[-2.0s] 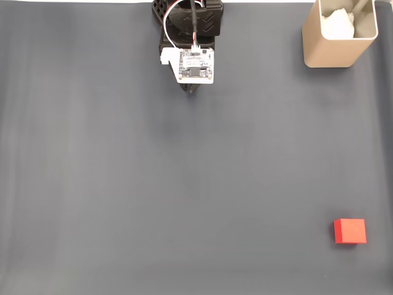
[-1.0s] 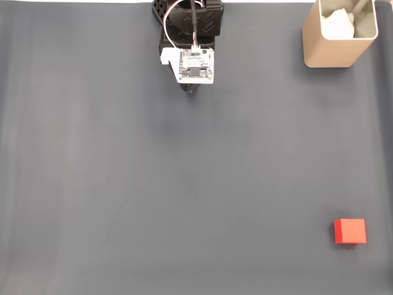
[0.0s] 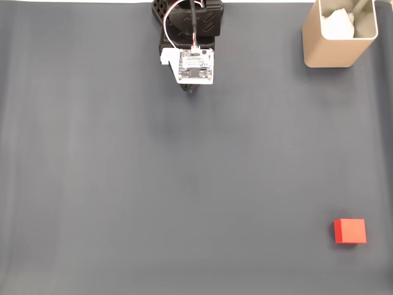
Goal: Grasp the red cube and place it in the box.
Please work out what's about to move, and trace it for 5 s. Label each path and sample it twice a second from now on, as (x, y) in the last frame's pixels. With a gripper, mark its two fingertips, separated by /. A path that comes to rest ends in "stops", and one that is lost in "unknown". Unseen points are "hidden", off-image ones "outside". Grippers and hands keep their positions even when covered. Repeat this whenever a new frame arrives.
black gripper: (186, 91)/(191, 93) (191, 97)/(197, 99) (196, 104)/(202, 105) (207, 110)/(214, 110) (230, 105)/(238, 104) (252, 108)/(260, 107) (274, 134)/(284, 131) (296, 165)/(308, 161) (308, 190)/(332, 181) (318, 212)/(350, 199) (324, 229)/(359, 212)

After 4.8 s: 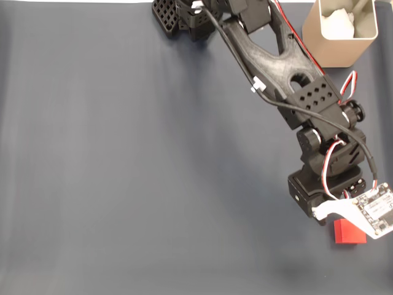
red cube: (350, 231) (350, 231) (350, 231) (354, 230) (357, 228) (361, 223) (362, 221) (362, 222) (363, 223) (372, 208) (381, 164)
black gripper: (323, 224)/(357, 209) (327, 235)/(362, 218) (335, 240)/(367, 219) (343, 239)/(370, 218) (351, 238)/(372, 218) (356, 234)/(372, 216) (355, 232)/(371, 215) (349, 229)/(369, 214) (348, 228)/(370, 214) (356, 214)/(379, 199) (364, 170)/(389, 154)

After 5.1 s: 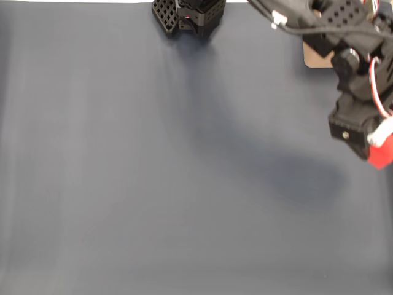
red cube: (382, 152) (385, 92) (377, 59) (370, 25) (359, 5) (351, 4) (355, 3) (349, 13) (336, 29) stops
black gripper: (366, 159)/(391, 142) (371, 100)/(392, 82) (365, 68)/(384, 51) (358, 35)/(376, 19) (350, 16)/(366, 0) (343, 15)/(358, 0) (347, 14)/(361, 0) (354, 13)/(367, 0) (360, 12)/(371, 0) (358, 15)/(370, 0) (358, 23)/(367, 6)

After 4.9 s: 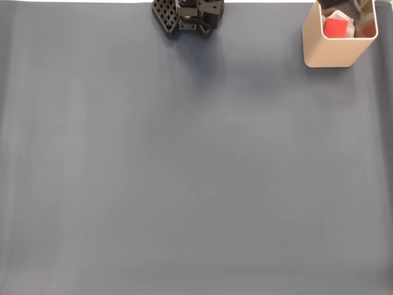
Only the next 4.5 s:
black gripper: (359, 18)/(369, 0) (353, 40)/(358, 32) (312, 95)/(319, 87) (247, 126)/(255, 124) (207, 127)/(215, 127) (189, 118)/(196, 119) (185, 114)/(191, 115) (183, 113)/(189, 115) (184, 95)/(189, 96) (187, 90)/(192, 92)

